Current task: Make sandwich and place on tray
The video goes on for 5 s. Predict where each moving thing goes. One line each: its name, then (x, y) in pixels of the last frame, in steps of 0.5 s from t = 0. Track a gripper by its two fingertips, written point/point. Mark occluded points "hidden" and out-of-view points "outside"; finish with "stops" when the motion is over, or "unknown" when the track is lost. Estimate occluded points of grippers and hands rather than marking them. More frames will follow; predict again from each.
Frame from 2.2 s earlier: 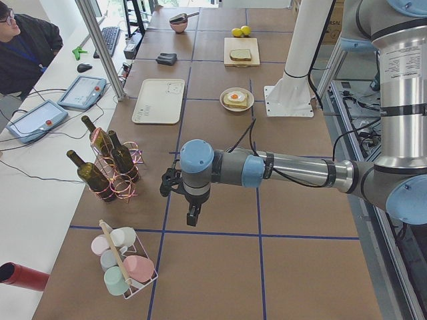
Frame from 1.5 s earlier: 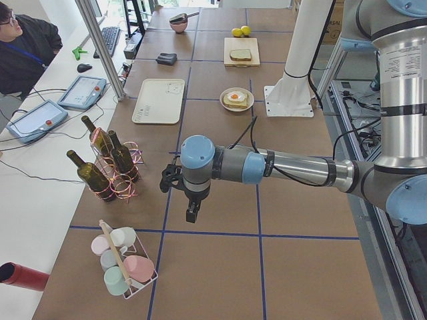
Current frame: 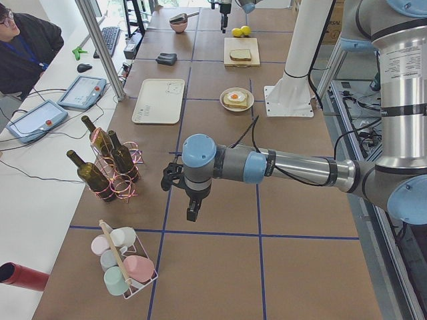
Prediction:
plain bread slice: (240, 55) (240, 55) (240, 55) (240, 55) (240, 55) (240, 55) (240, 55) (238, 57) (235, 60) (232, 63) (232, 70)
robot's right gripper: (223, 33)/(222, 30) (234, 44)/(232, 41) (238, 50)/(237, 47) (239, 51)/(238, 48) (240, 52)/(239, 49) (241, 52)/(240, 50) (241, 52)/(241, 52) (241, 52)/(241, 52) (241, 51)/(241, 51) (235, 56)/(235, 56) (229, 69)/(229, 69)

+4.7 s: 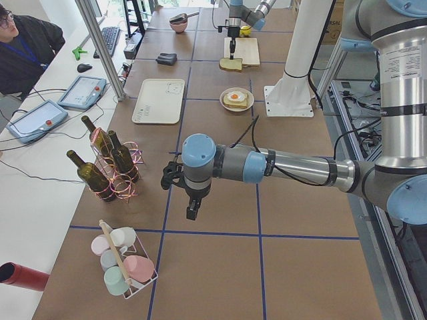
plain bread slice: (231, 64) (233, 75) (235, 86) (236, 94) stops
robot's left gripper: (194, 216)/(201, 193) (194, 214)/(202, 191) (194, 214)/(202, 191) (195, 214)/(202, 191) (195, 214)/(202, 191) (194, 213)/(202, 191) (191, 210)/(199, 187) (187, 207)/(195, 185) (186, 206)/(194, 184) (170, 193)/(184, 174) (177, 171)/(190, 154)
robot's right gripper: (232, 60)/(232, 60) (231, 76)/(231, 76) (236, 87)/(236, 87) (237, 88)/(237, 88) (234, 87)/(234, 84) (221, 75)/(220, 69) (209, 55)/(206, 49) (207, 29)/(203, 23) (217, 11)/(213, 5) (223, 6)/outside (223, 5)/outside

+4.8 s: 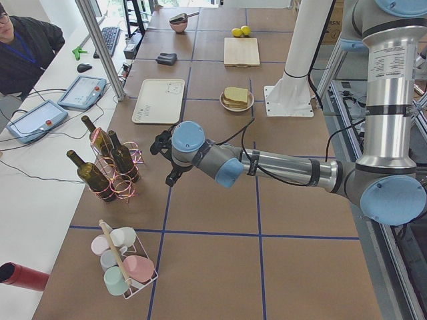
plain bread slice: (236, 95) (236, 95) (236, 95) hidden hidden (236, 95) (236, 95) (236, 95) (227, 92) (209, 86) (191, 80)
round white plate: (237, 100) (237, 100) (237, 100) (237, 100) (237, 100) (237, 100) (237, 100) (237, 100) (227, 97) (210, 91) (192, 85)
bread slice with fried egg: (236, 99) (236, 99) (236, 99) hidden hidden (236, 99) (236, 99) (236, 99) (226, 96) (209, 91) (191, 85)
robot's left gripper: (174, 180)/(188, 162) (188, 152)/(198, 136) (209, 129)/(213, 113) (224, 119)/(226, 104) (231, 113)/(231, 102) (234, 113)/(234, 105) (236, 114)/(236, 109) (237, 112)/(237, 111) (236, 109)/(236, 108) (221, 100)/(221, 100) (197, 95)/(197, 95)

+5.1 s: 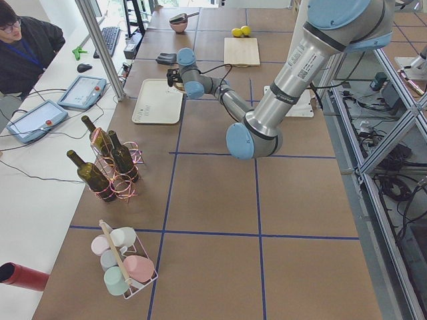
plain bread slice: (187, 79) hidden hidden hidden (159, 91) stops
round white plate: (187, 84) (175, 90) (163, 95) (158, 99) stops
bread slice with fried egg: (187, 84) (175, 90) (163, 95) (157, 99) stops
robot's left gripper: (191, 95)/(191, 94) (169, 96)/(169, 95) (160, 106)/(160, 105) (157, 108)/(157, 107) (157, 109)/(158, 98) (159, 103)/(161, 89) (165, 112)/(171, 98) (165, 139)/(176, 125) (171, 181)/(184, 164) (190, 215)/(201, 195) (204, 233)/(212, 210)

